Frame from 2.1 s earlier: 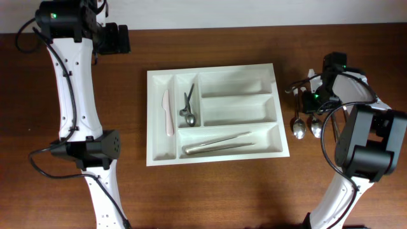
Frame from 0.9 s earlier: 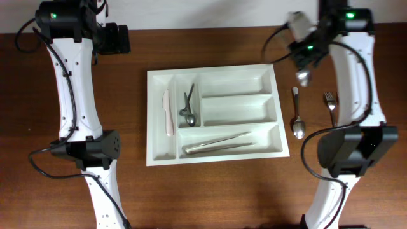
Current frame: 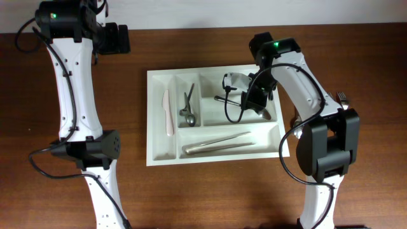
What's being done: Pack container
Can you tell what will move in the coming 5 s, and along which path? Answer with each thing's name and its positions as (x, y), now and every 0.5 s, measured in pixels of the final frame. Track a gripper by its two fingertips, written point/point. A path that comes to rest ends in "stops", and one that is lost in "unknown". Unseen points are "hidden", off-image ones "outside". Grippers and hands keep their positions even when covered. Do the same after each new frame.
large steel spoon: (244, 107) (239, 114) stops
large steel spoon: (298, 114) (298, 114) (298, 114) (298, 114) (298, 114) (300, 121) (312, 70) (240, 89) (240, 108) (237, 116) (238, 116)
robot's right gripper: (243, 108)/(243, 108) (241, 111)/(243, 100) (256, 98)/(267, 88) (304, 93)/(318, 92) (299, 108)/(309, 107) (299, 123)/(299, 123) (311, 72)/(311, 71) (243, 92)/(244, 92) (244, 110)/(244, 110) (246, 119)/(251, 99) (286, 91)/(311, 84)

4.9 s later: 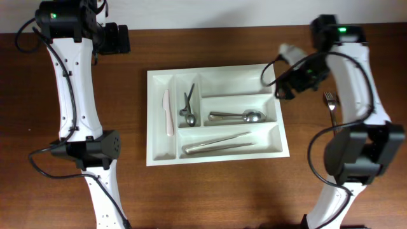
steel fork: (333, 117) (333, 117) (333, 117) (333, 117) (334, 117) (325, 104) (316, 92) (307, 79) (272, 77) (248, 78) (238, 86)
robot's right gripper: (277, 96)/(299, 84) (325, 92)/(347, 92) (322, 110)/(340, 110) (322, 114)/(340, 114) (325, 110)/(342, 110) (327, 112)/(335, 112) (331, 109)/(331, 109) (303, 73)/(303, 73) (248, 79)/(248, 79) (242, 79)/(242, 79) (238, 91)/(238, 65)

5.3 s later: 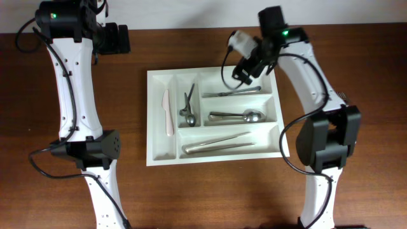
steel fork: (347, 117) (347, 117) (347, 117) (345, 113) (344, 110) (335, 102) (287, 78) (249, 66) (245, 67) (243, 73) (240, 81)
robot's right gripper: (234, 77)/(248, 55) (312, 69)/(341, 69) (348, 93)/(368, 97) (337, 114)/(349, 116) (343, 116)/(343, 116) (341, 96)/(341, 96) (286, 75)/(286, 75) (245, 63)/(245, 63) (247, 64)/(247, 65) (245, 71)/(245, 71) (243, 78)/(243, 79)

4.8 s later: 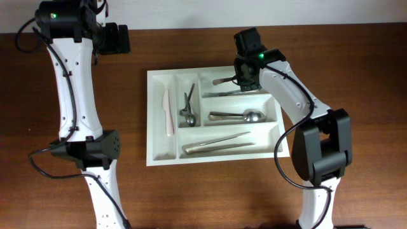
steel fork: (242, 76) (237, 88) stops
robot's right gripper: (243, 77)/(243, 77) (240, 62)/(244, 87) (247, 40)/(268, 58) (271, 53)/(299, 44) (271, 54)/(299, 44) (271, 55)/(299, 45) (328, 10)/outside outside (350, 147)/outside (303, 130)/(344, 128) (290, 135)/(326, 133)

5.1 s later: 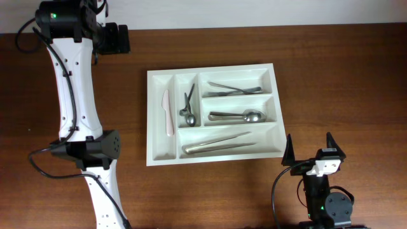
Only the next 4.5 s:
robot's left gripper: (91, 48)/(126, 45) (91, 48)/(126, 45) (91, 48)/(126, 45) (84, 41)/(122, 38) (3, 107)/(72, 107) (48, 152)/(100, 148) (93, 152)/(130, 149) (101, 157)/(135, 154) stops

